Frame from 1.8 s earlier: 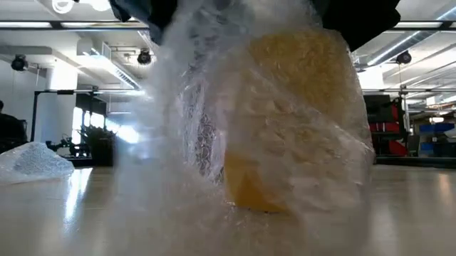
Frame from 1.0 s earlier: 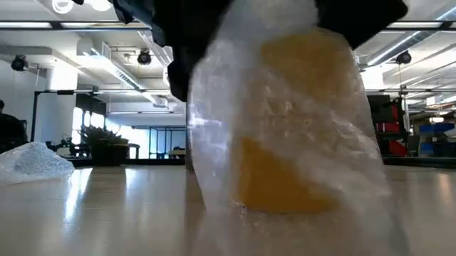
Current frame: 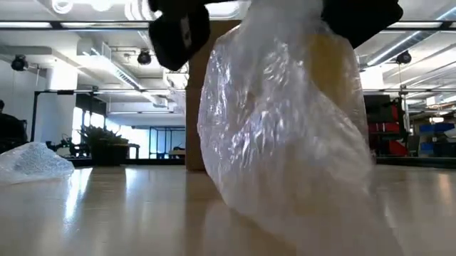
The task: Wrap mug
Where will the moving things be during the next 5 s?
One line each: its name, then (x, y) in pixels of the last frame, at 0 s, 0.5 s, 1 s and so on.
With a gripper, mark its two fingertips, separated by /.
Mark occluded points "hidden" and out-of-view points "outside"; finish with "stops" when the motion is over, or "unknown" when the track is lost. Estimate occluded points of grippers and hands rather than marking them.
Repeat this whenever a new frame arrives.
yellow mug: (294, 122) (289, 122) (289, 122) (289, 122) (289, 122) (289, 122) (295, 122) (295, 118) (298, 117) (307, 114) (318, 111)
bubble wrap sheet: (289, 128) (317, 115) (319, 115) (321, 115) (321, 115) (324, 115) (331, 111) (334, 105) (337, 105) (339, 104) (341, 103)
left gripper: (264, 4)/(249, 0) (274, 46)/(267, 51) (274, 46)/(267, 51) (231, 34)/(225, 44) (227, 80)/(218, 87) (272, 48)/(266, 54) (284, 46)/(278, 51) (268, 33)/(260, 38) (252, 47)/(242, 54) (258, 55)/(249, 62) (276, 53)/(269, 60)
right gripper: (281, 7)/(296, 14) (285, 43)/(303, 46) (285, 46)/(303, 50) (289, 53)/(306, 57) (289, 53)/(306, 57) (289, 53)/(306, 57) (289, 43)/(306, 46) (309, 34)/(330, 37) (316, 34)/(337, 38) (322, 33)/(343, 36) (328, 29)/(349, 32)

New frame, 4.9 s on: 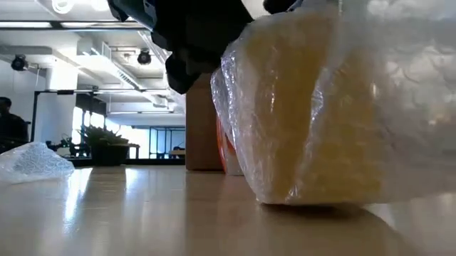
yellow mug: (316, 111) (325, 113) (334, 116) (341, 118) (345, 119) (348, 120) (348, 121) (351, 121) (356, 121) (368, 121) (374, 122)
bubble wrap sheet: (341, 102) (344, 105) (347, 107) (350, 109) (351, 111) (351, 112) (350, 114) (355, 114) (362, 114) (370, 114) (374, 113)
left gripper: (274, 53)/(267, 60) (283, 51)/(275, 58) (291, 50)/(284, 56) (298, 48)/(291, 54) (303, 48)/(296, 54) (306, 48)/(299, 54) (293, 24)/(285, 35) (249, 67)/(242, 78) (296, 56)/(289, 64) (325, 53)/(318, 60) (333, 53)/(325, 60)
right gripper: (328, 28)/(349, 32) (329, 30)/(350, 32) (331, 31)/(352, 32) (343, 28)/(364, 28) (353, 26)/(374, 26) (339, 41)/(359, 42) (335, 53)/(353, 57) (336, 53)/(354, 57) (340, 52)/(358, 55) (342, 39)/(360, 39) (342, 41)/(360, 42)

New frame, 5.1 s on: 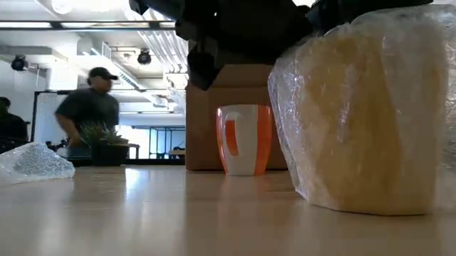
yellow mug: (375, 122) (375, 122) (376, 122) (377, 121) (380, 119) (378, 118) (375, 117) (376, 118) (381, 119) (388, 117) (389, 118)
bubble wrap sheet: (375, 113) (375, 113) (376, 114) (377, 112) (380, 110) (379, 109) (376, 109) (378, 110) (383, 111) (389, 109) (390, 111)
left gripper: (333, 53)/(326, 60) (334, 53)/(327, 60) (335, 53)/(328, 60) (336, 53)/(329, 60) (339, 52)/(332, 59) (338, 51)/(330, 58) (334, 51)/(326, 58) (294, 43)/(287, 53) (285, 53)/(279, 66) (303, 58)/(295, 71) (307, 55)/(298, 69)
right gripper: (342, 43)/(360, 44) (345, 44)/(363, 46) (348, 46)/(366, 48) (351, 45)/(370, 47) (355, 43)/(375, 45) (357, 43)/(379, 44) (359, 43)/(380, 44) (360, 43)/(381, 44) (362, 43)/(383, 44) (361, 37)/(385, 38) (360, 42)/(383, 43)

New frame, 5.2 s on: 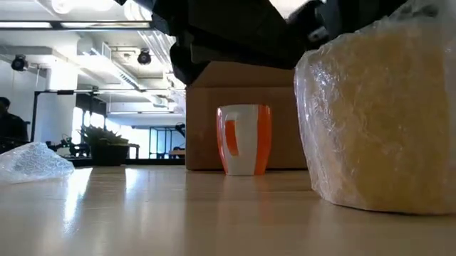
yellow mug: (389, 119) (390, 119) (393, 119) (392, 117) (394, 119) (394, 119) (395, 119) (396, 119) stops
left gripper: (308, 54)/(299, 68) (335, 52)/(328, 62) (348, 52)/(341, 61) (346, 53)/(339, 61) (349, 53)/(342, 61) stops
right gripper: (360, 46)/(381, 48) (360, 46)/(381, 48) (337, 28)/(350, 26) (344, 42)/(365, 41) (358, 27)/(373, 30) (368, 41)/(385, 43) (373, 46)/(391, 48) (366, 46)/(384, 48) (354, 46)/(372, 48) (354, 47)/(376, 48) (355, 48)/(383, 47)

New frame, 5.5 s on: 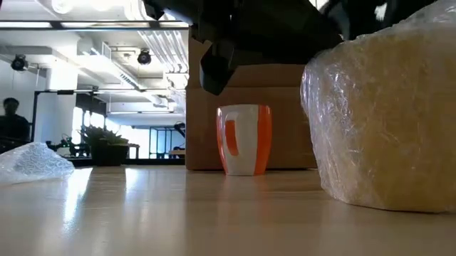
yellow mug: (400, 118) (412, 97) (422, 80) hidden hidden hidden hidden hidden hidden hidden hidden
bubble wrap sheet: (398, 114) (403, 93) (408, 77) hidden hidden hidden hidden hidden hidden hidden hidden
left gripper: (352, 53)/(345, 61) (348, 27)/(341, 36) (346, 7)/(338, 16) outside outside outside outside outside (297, 0)/(289, 7) (246, 13)/(241, 22) (160, 49)/(156, 59)
right gripper: (356, 48)/(388, 46) (364, 23)/(396, 23) (370, 4)/(403, 4) outside outside (269, 60)/(289, 60) (269, 75)/(289, 75) (272, 59)/(296, 59) (274, 46)/(303, 46) outside outside

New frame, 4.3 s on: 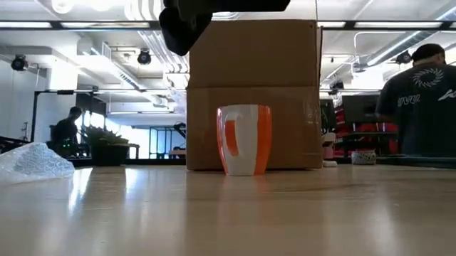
bubble wrap sheet: (28, 164) (28, 164) (28, 164) (28, 164) (28, 164) (28, 164) (28, 164) (32, 167) (46, 162) (100, 143) (108, 129)
left gripper: (289, 1)/(284, 10) (181, 30)/(178, 41) (129, 78)/(124, 87) (114, 129)/(106, 139) (97, 139)/(89, 149) (36, 108)/(29, 115) (31, 122)/(21, 128) (9, 158)/(0, 165) (110, 176)/(98, 178) (224, 176)/(216, 181) (178, 152)/(159, 164)
right gripper: outside outside outside outside outside outside (331, 36)/(353, 48) (335, 48)/(355, 60) (321, 34)/(343, 39) (292, 111)/(326, 106) (318, 169)/(335, 180)

